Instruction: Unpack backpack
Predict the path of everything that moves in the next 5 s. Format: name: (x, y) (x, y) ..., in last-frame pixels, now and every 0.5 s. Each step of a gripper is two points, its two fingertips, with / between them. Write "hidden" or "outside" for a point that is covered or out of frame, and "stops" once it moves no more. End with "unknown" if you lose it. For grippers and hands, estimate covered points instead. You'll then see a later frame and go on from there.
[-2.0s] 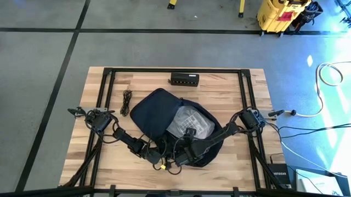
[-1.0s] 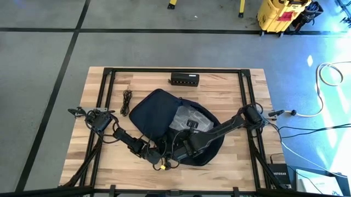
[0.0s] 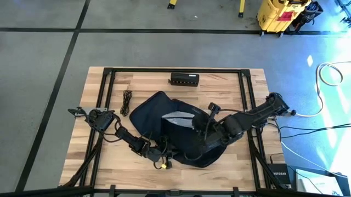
navy blue backpack: (178, 129) (181, 114) (181, 102) stops
translucent mesh zipper pouch: (184, 125) (185, 130) (190, 130) (190, 134) (183, 137) (175, 137) (171, 137) stops
robot's left gripper: (180, 149)/(180, 150) (184, 134)/(184, 136) (187, 122)/(187, 123) (187, 129)/(187, 130) (160, 134)/(160, 135) (152, 147)/(151, 149) (152, 143)/(152, 144) (144, 131)/(144, 135) (152, 126)/(151, 137) (154, 128)/(152, 137) (152, 136)/(152, 137)
robot's right gripper: (194, 119)/(194, 119) (198, 131)/(198, 131) (203, 133)/(203, 133) (207, 136)/(207, 136) (196, 137)/(196, 137) (182, 138)/(182, 138) (183, 141)/(183, 141) stops

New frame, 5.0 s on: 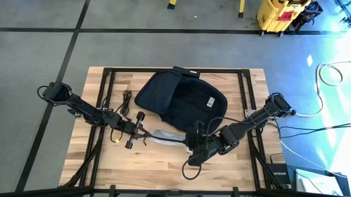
translucent mesh zipper pouch: (172, 138) (175, 142) (177, 146) (182, 146) stops
robot's left gripper: (152, 136)/(152, 137) (152, 137)/(152, 137) (152, 136)/(152, 136) (158, 134)/(158, 134) (161, 131)/(161, 131) stops
robot's right gripper: (183, 142)/(183, 142) (182, 146)/(183, 141) (163, 145)/(161, 137) (150, 142)/(147, 137) (151, 145)/(149, 138) (155, 150)/(158, 143) (158, 142)/(161, 136) (161, 140)/(165, 134) (160, 134)/(164, 129) (159, 133)/(162, 129) (161, 132)/(161, 132)

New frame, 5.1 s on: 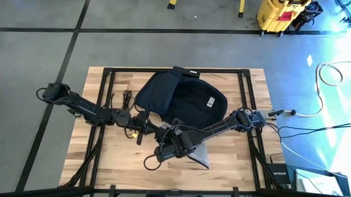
translucent mesh zipper pouch: (185, 145) (191, 149) stops
robot's left gripper: (161, 130)/(161, 130) (161, 128)/(161, 128) (159, 136)/(159, 136) (160, 134)/(158, 139) (165, 132)/(162, 142) (167, 133)/(164, 142) (165, 138)/(165, 138) stops
robot's right gripper: (162, 133)/(162, 133) (167, 139)/(167, 139) (168, 138)/(168, 138) (169, 138)/(169, 138) (168, 139)/(168, 139) (169, 139)/(169, 139) (169, 139)/(169, 139) (169, 141)/(169, 141) (170, 144)/(170, 144) (171, 146)/(171, 146) (174, 148)/(174, 148)

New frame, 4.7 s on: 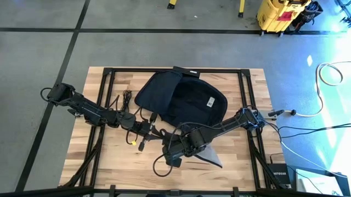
translucent mesh zipper pouch: (193, 147) (193, 148) (192, 149) (190, 150) (188, 150) (187, 153) (189, 160) (188, 158) (188, 155) stops
robot's left gripper: (165, 138)/(165, 138) (165, 137)/(165, 137) (165, 137)/(165, 137) (163, 135)/(163, 135) (160, 133)/(160, 133) (159, 133)/(159, 133) (159, 135)/(159, 135) (160, 140)/(157, 147) (168, 153)/(162, 166) (171, 154)/(166, 166) (171, 149)/(166, 161)
robot's right gripper: (173, 147)/(173, 147) (177, 149)/(177, 149) (183, 153)/(183, 153) (186, 156)/(186, 156) (188, 156)/(188, 156) (192, 160)/(192, 160) (199, 168)/(199, 168) (197, 165)/(197, 165) stops

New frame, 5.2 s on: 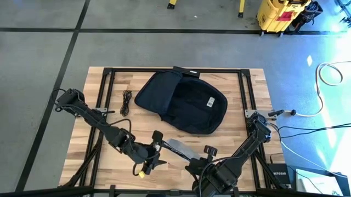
robot's left gripper: (171, 148)/(167, 160) (171, 143)/(168, 155) (169, 147)/(168, 151) (165, 146)/(165, 146) (162, 142)/(162, 142) (161, 144)/(161, 144) (167, 145)/(163, 153) (170, 147)/(166, 155) (171, 150)/(167, 156) (169, 153)/(169, 153) (164, 146)/(164, 146)

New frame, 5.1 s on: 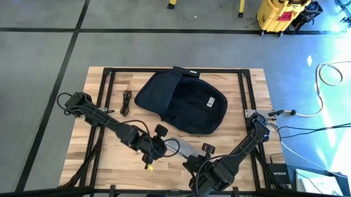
translucent mesh zipper pouch: (185, 152) (184, 151) (180, 148) (178, 148) (177, 147) (177, 147) (178, 148) (173, 146) (171, 147) stops
robot's left gripper: (164, 145)/(164, 145) (162, 140)/(162, 140) (155, 134)/(155, 134) (148, 131)/(148, 131) (145, 128)/(145, 128) (146, 129)/(146, 129) (147, 129)/(147, 129) (145, 131)/(145, 131) (146, 134)/(146, 134) (146, 136)/(146, 136) (147, 138)/(147, 138)
robot's right gripper: (196, 164)/(196, 164) (196, 164)/(196, 164) (196, 164)/(196, 164) (196, 163)/(196, 163) (196, 163)/(196, 163) (200, 168)/(200, 168) (202, 170)/(202, 170) (189, 161)/(190, 157) (171, 155)/(172, 150) (160, 159)/(160, 158) (165, 153)/(165, 153)

